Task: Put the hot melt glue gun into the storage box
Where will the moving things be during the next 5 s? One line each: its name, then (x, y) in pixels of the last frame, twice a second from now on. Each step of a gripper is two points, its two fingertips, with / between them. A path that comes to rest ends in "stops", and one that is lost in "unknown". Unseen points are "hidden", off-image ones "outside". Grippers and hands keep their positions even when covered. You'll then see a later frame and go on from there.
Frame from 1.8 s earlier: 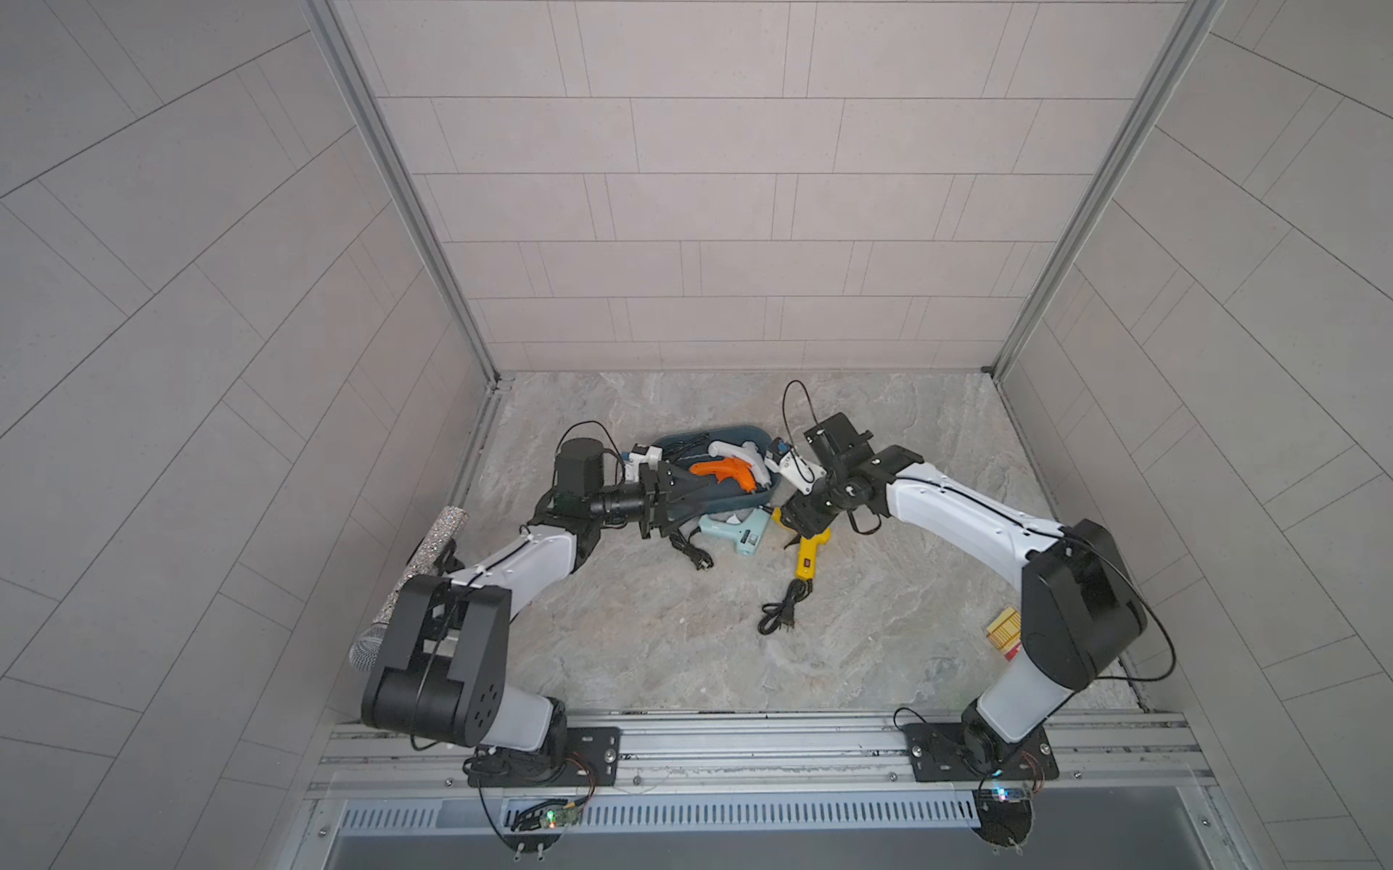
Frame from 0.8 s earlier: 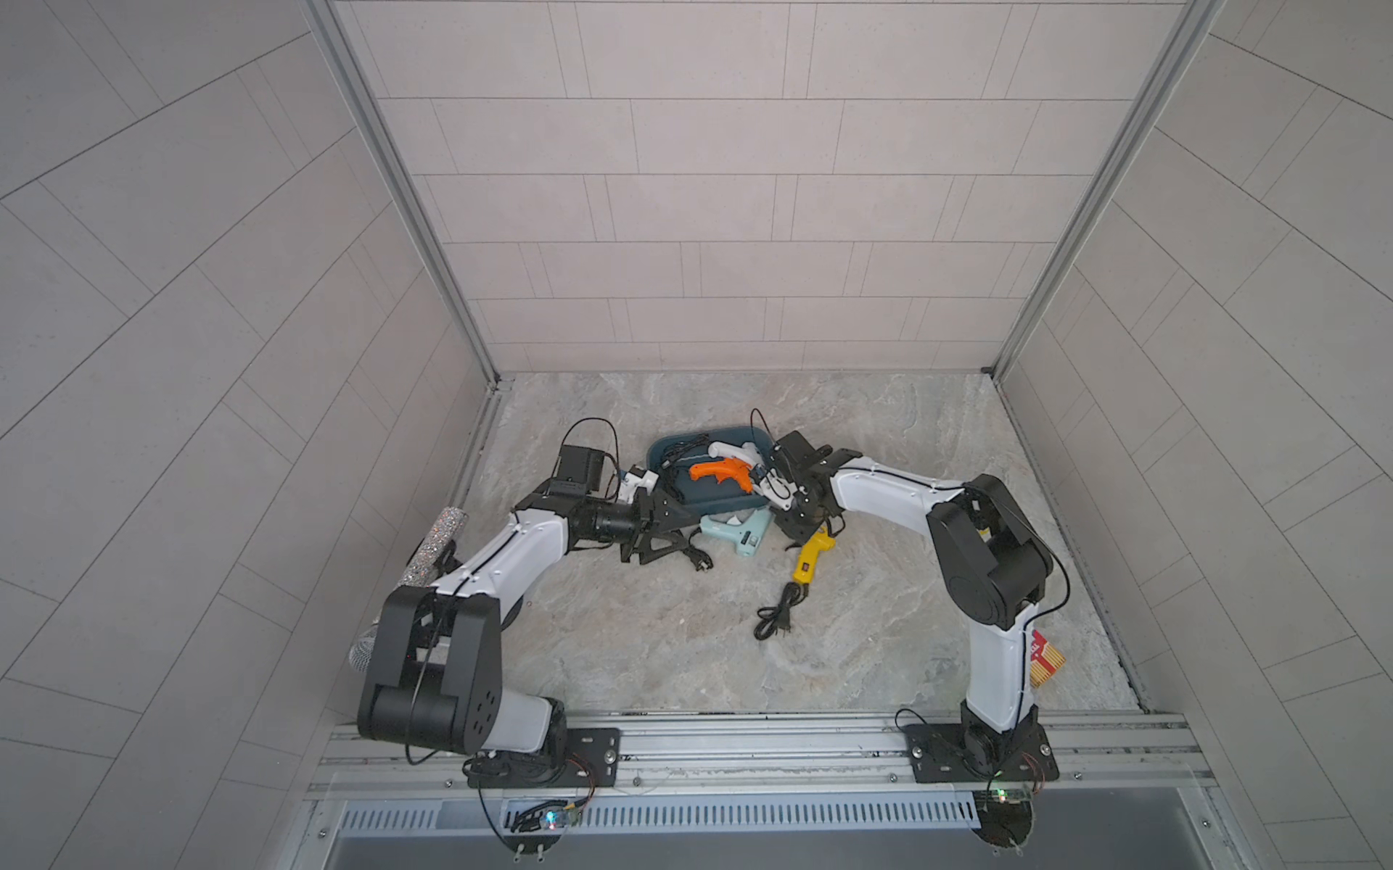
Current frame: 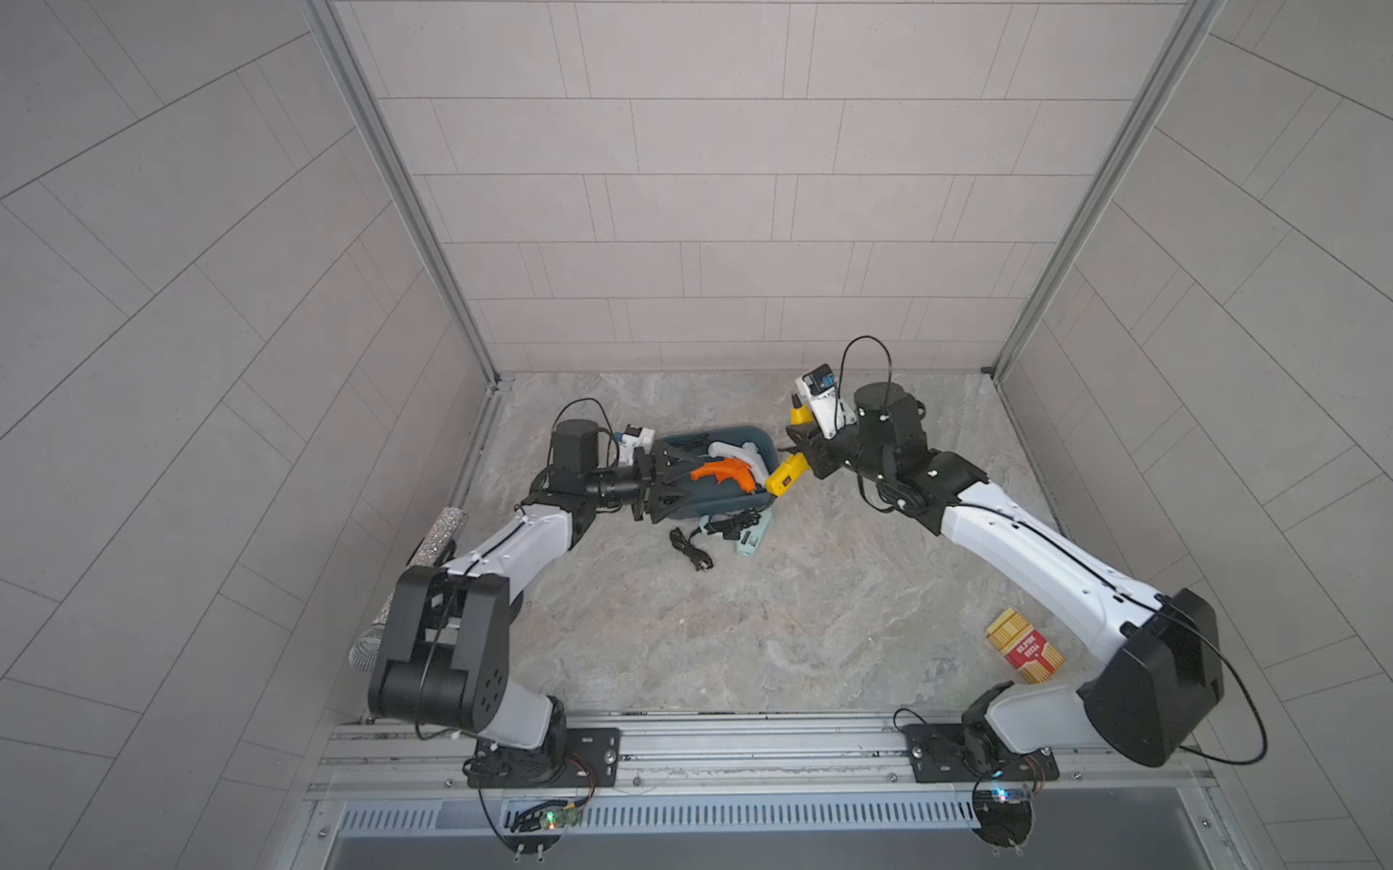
yellow glue gun: (797, 452) (757, 431) (731, 415) (736, 415) (741, 424) (723, 433) (719, 452) (740, 460) (736, 448) (737, 457) (739, 460)
left gripper: (705, 459)/(701, 489) (720, 434)/(716, 468) (729, 420)/(725, 455) (734, 433)/(732, 453) (741, 446)/(739, 460) (717, 450)/(712, 461) (699, 460)/(692, 471) (721, 467)/(714, 476) (723, 452)/(712, 463) (721, 463)/(707, 474) (724, 466)/(708, 477)
right gripper: (788, 433)/(794, 446) (747, 407)/(754, 419) (720, 387)/(727, 398) (725, 391)/(731, 402) (736, 406)/(742, 419) (776, 406)/(775, 421) (817, 444)/(848, 423) (831, 468)/(862, 446) (827, 476)/(858, 452) stops

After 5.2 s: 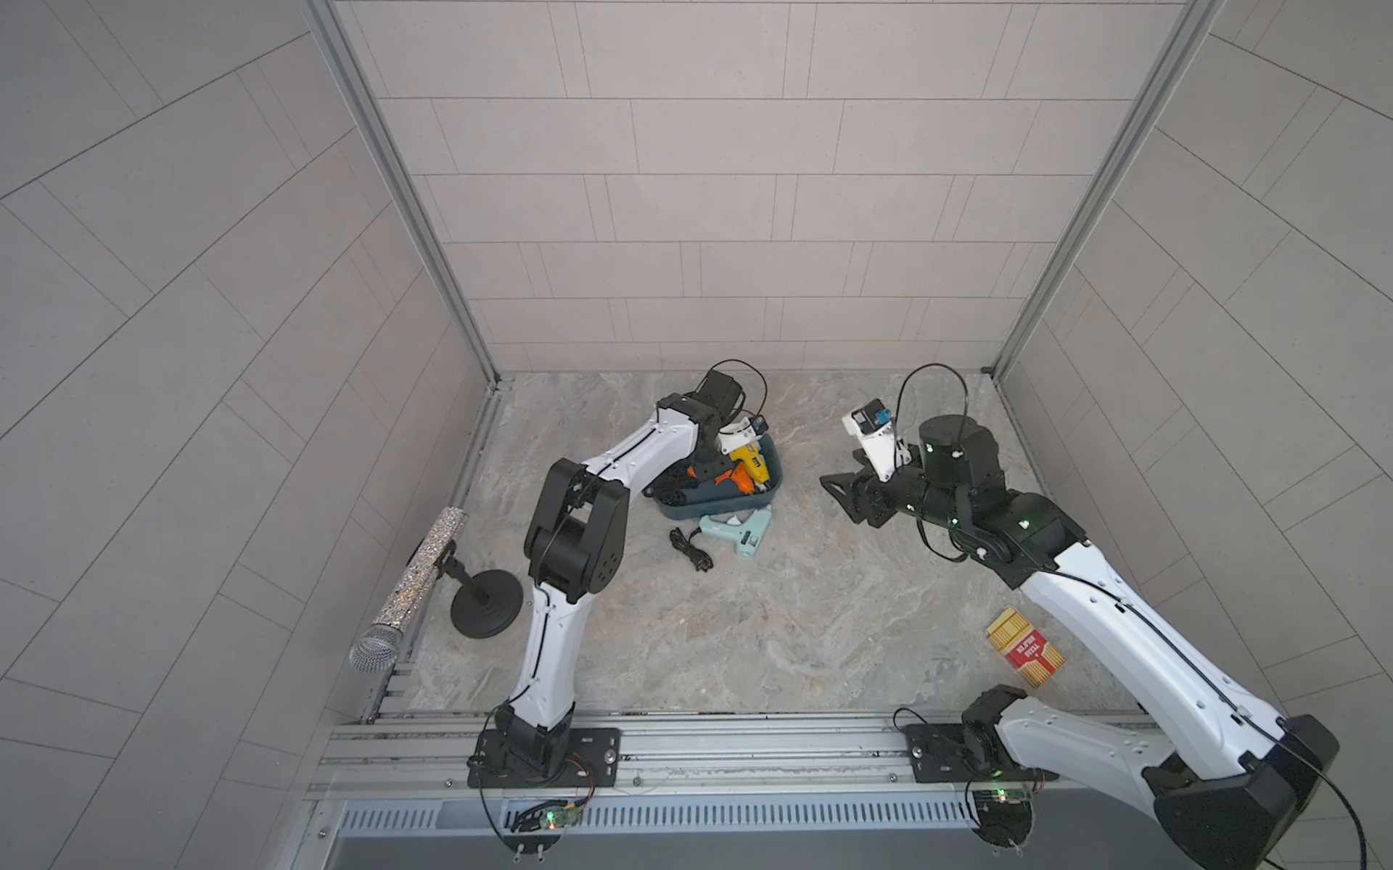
light blue glue gun: (738, 529) (738, 529) (738, 529) (738, 529) (738, 529) (738, 531) (750, 549) (779, 554) (794, 524) (786, 489) (769, 434)
left gripper: (727, 465)/(710, 476) (749, 465)/(725, 478) (692, 439)/(659, 444) (607, 518)/(570, 518) (585, 554)/(544, 552) (577, 563)/(536, 561) (580, 563)/(539, 561) (587, 561)/(546, 559) (607, 553)/(574, 553) (667, 499)/(656, 526) (719, 440)/(707, 474)
right gripper: (818, 478)/(851, 455) (818, 478)/(851, 455) (814, 483)/(838, 476) (764, 509)/(775, 489) (746, 529)/(767, 516) (736, 523)/(760, 526) (752, 531)/(769, 535) (783, 535)/(799, 539) (798, 506)/(813, 509) (791, 466)/(802, 474) (773, 397)/(780, 410)

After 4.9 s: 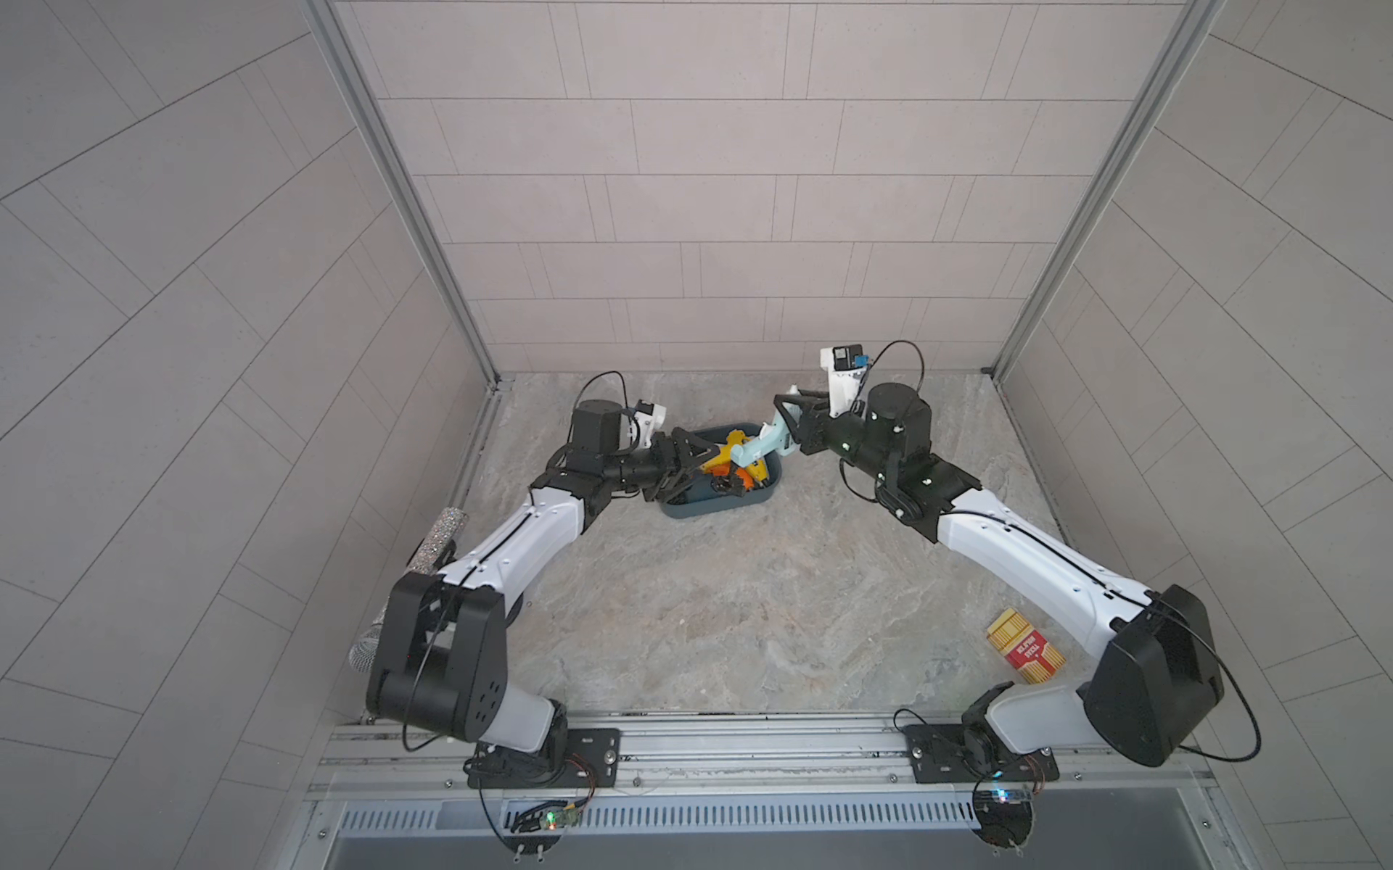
light blue glue gun: (770, 435) (757, 431) (753, 431) (749, 421) (748, 417) (744, 421) (716, 400) (696, 390) (719, 419) (746, 450) (748, 456)
left gripper: (718, 446)/(705, 478) (725, 402)/(716, 442) (736, 409)/(727, 446) (741, 424)/(730, 457) (746, 426)/(734, 458) (753, 431)/(746, 451) (732, 413)/(728, 424) (706, 404)/(700, 415) (714, 435)/(704, 443) (728, 465)/(718, 469) (732, 470)/(721, 474)
right gripper: (775, 398)/(781, 411) (762, 389)/(768, 402) (757, 389)/(764, 402) (749, 379)/(755, 392) (738, 375)/(744, 385) (731, 374)/(736, 386) (774, 365)/(788, 370) (826, 383)/(858, 375) (838, 433)/(877, 423) (844, 459)/(886, 448) (841, 465)/(885, 451)

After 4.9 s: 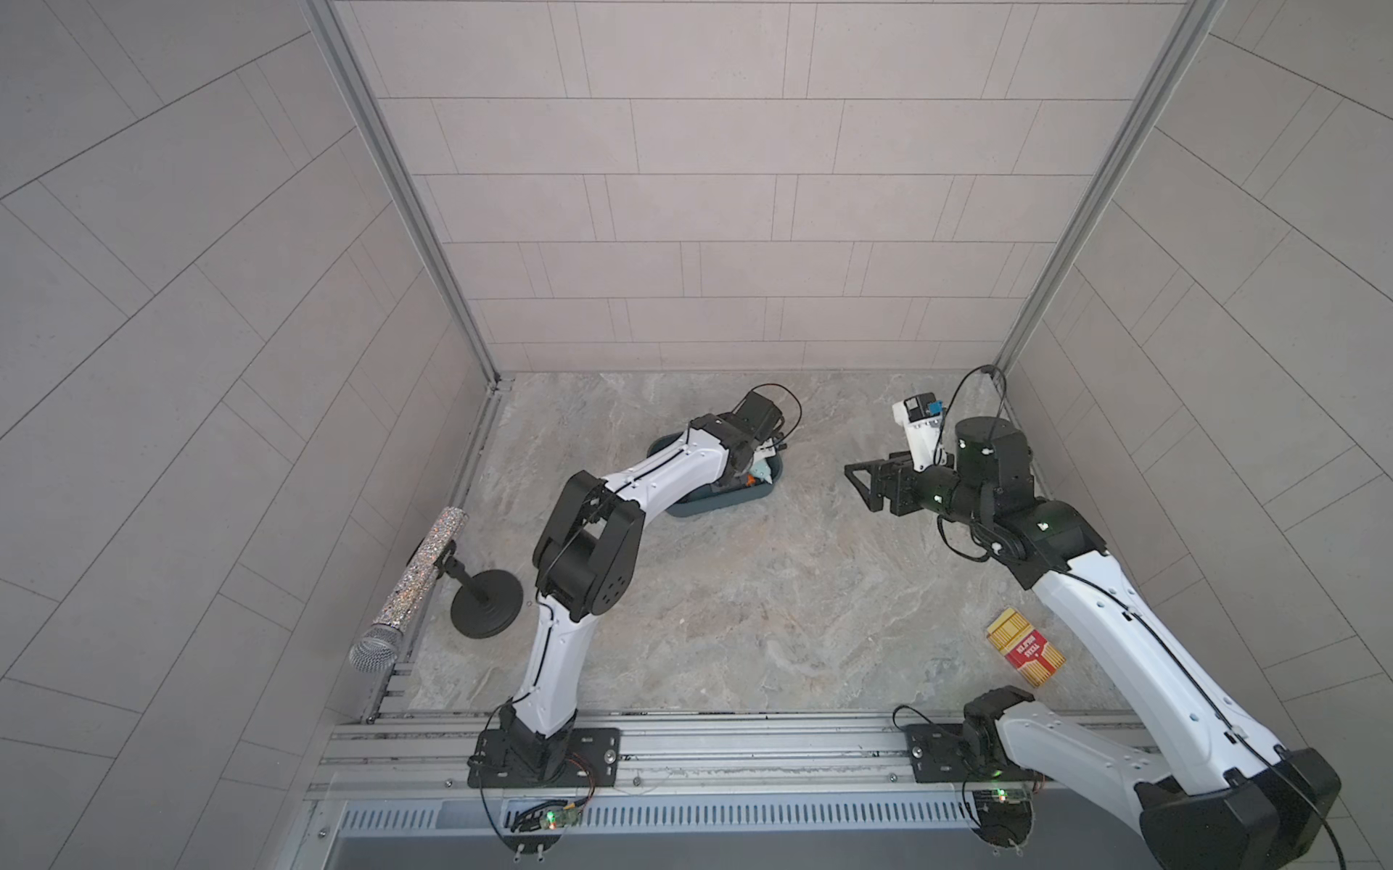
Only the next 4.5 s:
yellow glue gun: (738, 457) (728, 448) (718, 444) stops
light blue glue gun: (751, 459) (741, 449) (729, 442) stops
left gripper: (734, 472)/(723, 476) (726, 464)/(715, 469) (716, 457)/(705, 461) (719, 455)/(699, 462) (728, 462)/(706, 468) (709, 447)/(681, 445) (603, 460)/(518, 461) (603, 513)/(522, 520) stops
right gripper: (844, 468)/(888, 455) (834, 459)/(877, 444) (836, 459)/(879, 444) (836, 457)/(879, 442) (840, 455)/(884, 441) (869, 434)/(915, 427) (902, 476)/(966, 467) (911, 508)/(988, 517) (901, 498)/(979, 509) (899, 494)/(979, 507)

